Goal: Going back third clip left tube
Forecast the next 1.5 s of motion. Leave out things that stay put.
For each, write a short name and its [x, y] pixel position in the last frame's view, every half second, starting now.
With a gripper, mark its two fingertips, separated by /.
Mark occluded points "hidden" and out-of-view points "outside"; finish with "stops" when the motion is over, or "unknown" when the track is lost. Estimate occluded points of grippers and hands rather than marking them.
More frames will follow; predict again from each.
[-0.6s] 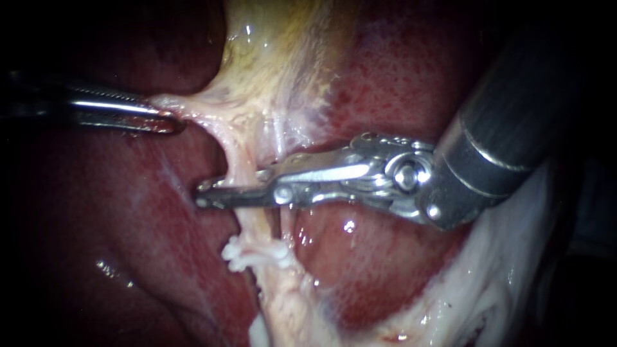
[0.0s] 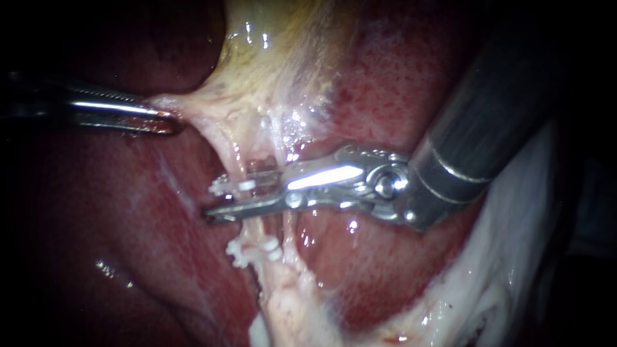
white surgical clip: [233, 185] [235, 187] [246, 187] [258, 186]
pale duct tube: [245, 191] [245, 193] [256, 192] [267, 191]
left gripper: [178, 117]/[179, 129] [176, 118]/[177, 129] [193, 120]/[194, 132] [210, 123]/[211, 136]
right gripper: [218, 183]/[206, 216] [258, 183]/[257, 230] [309, 174]/[309, 228] [359, 165]/[360, 226]

